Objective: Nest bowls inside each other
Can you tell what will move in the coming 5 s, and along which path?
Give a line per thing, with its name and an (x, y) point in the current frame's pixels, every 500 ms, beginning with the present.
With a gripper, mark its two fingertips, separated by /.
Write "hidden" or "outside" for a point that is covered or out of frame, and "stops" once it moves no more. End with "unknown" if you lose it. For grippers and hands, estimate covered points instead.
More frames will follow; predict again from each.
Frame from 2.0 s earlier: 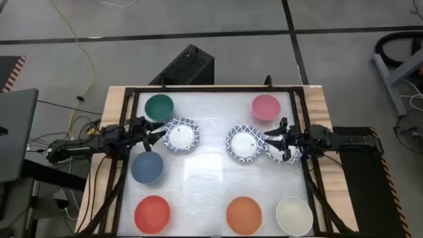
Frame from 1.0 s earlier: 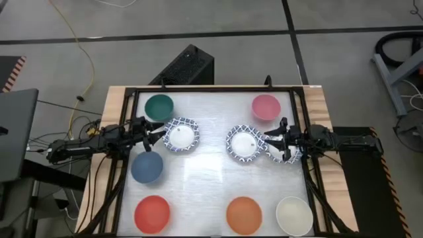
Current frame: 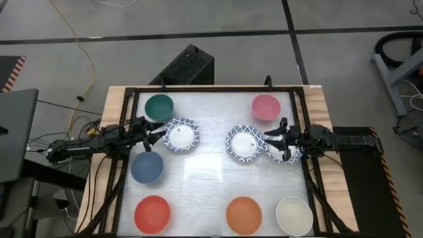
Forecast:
robot's left gripper: (164, 125)/(166, 132) (164, 125)/(166, 132) (164, 125)/(166, 132) (164, 125)/(165, 129) (158, 115)/(156, 117) (155, 105)/(154, 106) (160, 102)/(161, 103) (160, 105)/(161, 106) (161, 108)/(163, 109) stops
robot's right gripper: (264, 141)/(264, 133) (264, 140)/(264, 133) (264, 137)/(264, 133) (264, 136)/(264, 132) (273, 123)/(272, 119) (284, 118)/(288, 114) (285, 134)/(290, 128) (279, 130)/(282, 121) (283, 133)/(286, 124) (284, 131)/(287, 123) (284, 135)/(287, 128)

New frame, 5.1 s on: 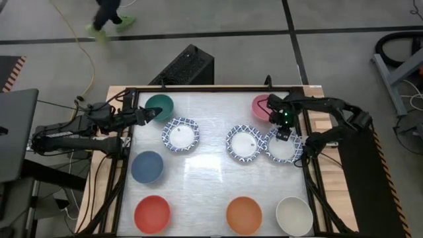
blue patterned paper plate: (284, 145) (283, 143) (281, 138) (265, 137) (249, 137) (245, 140) (243, 142) stops
robot's right gripper: (285, 135)/(287, 129) (288, 132)/(288, 132) (287, 125)/(287, 125) (277, 120)/(278, 119) (256, 125)/(257, 125) (250, 129)/(250, 129) (249, 132)/(249, 131) (248, 133)/(250, 128) (243, 124)/(246, 118) (210, 106)/(214, 101) (197, 120)/(201, 115)

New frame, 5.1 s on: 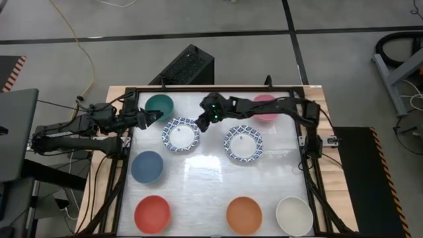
blue patterned paper plate: (181, 135) (181, 135) (186, 133) (196, 128) (208, 120) (220, 112) (232, 129) (243, 143) stops
robot's left gripper: (161, 111)/(164, 113) (161, 111)/(164, 113) (163, 112)/(166, 114) (164, 113)/(167, 115) (164, 113)/(167, 115) (164, 113)/(167, 115) (164, 113)/(167, 116) (164, 114)/(167, 116) (164, 114)/(167, 116) (164, 113)/(167, 115) (168, 113)/(173, 117)
robot's right gripper: (194, 122)/(199, 117) (193, 126)/(198, 121) (196, 130)/(201, 125) (200, 132)/(201, 132) (206, 125)/(206, 125) (237, 114)/(237, 114) (257, 133)/(257, 133) (259, 140)/(259, 140) (258, 140)/(261, 137) (259, 131)/(263, 127) (261, 125)/(265, 118)

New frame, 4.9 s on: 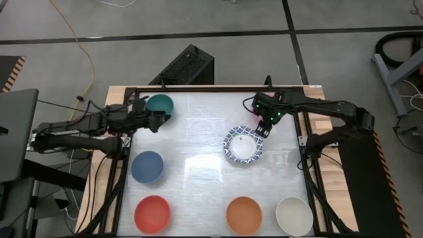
pink bowl: (266, 108) (266, 108) (266, 108) (267, 101) (252, 107) (246, 125) (245, 136) (244, 140) stops
robot's right gripper: (261, 127)/(264, 121) (262, 123)/(266, 115) (261, 123)/(264, 118) (261, 115)/(262, 115) (251, 121)/(251, 121) (261, 141)/(260, 141) (257, 149)/(257, 149) (256, 154)/(256, 154) (255, 156)/(255, 156) stops

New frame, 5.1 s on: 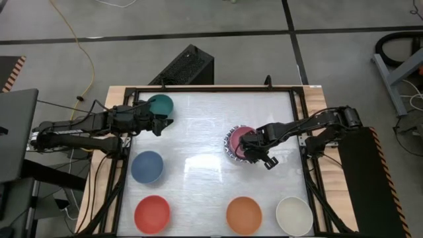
robot's right gripper: (256, 157)/(255, 157) (255, 158)/(255, 157) (254, 158)/(254, 157) (255, 157)/(253, 154) (251, 156)/(249, 152) (252, 154)/(250, 150) (269, 158)/(270, 154) (287, 173)/(289, 168) (294, 190)/(298, 181) (293, 200)/(296, 190) (293, 202)/(294, 193)

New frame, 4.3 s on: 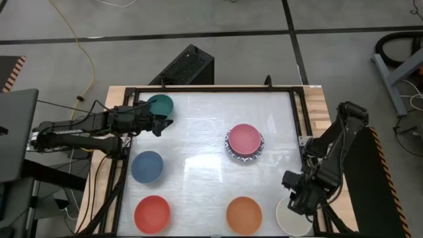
cream bowl: (294, 216) (294, 216) (294, 216) (290, 208) (281, 189) (271, 169) (261, 153) (249, 138) (246, 136) stops
robot's right gripper: (294, 198)/(297, 189) (292, 203)/(294, 193) (294, 205)/(295, 196) (293, 200)/(293, 200) (289, 182)/(289, 182) (282, 159)/(282, 158) (270, 144)/(270, 144) (256, 128)/(256, 128) (255, 130)/(255, 130) (252, 128)/(253, 127) (250, 130)/(252, 127)

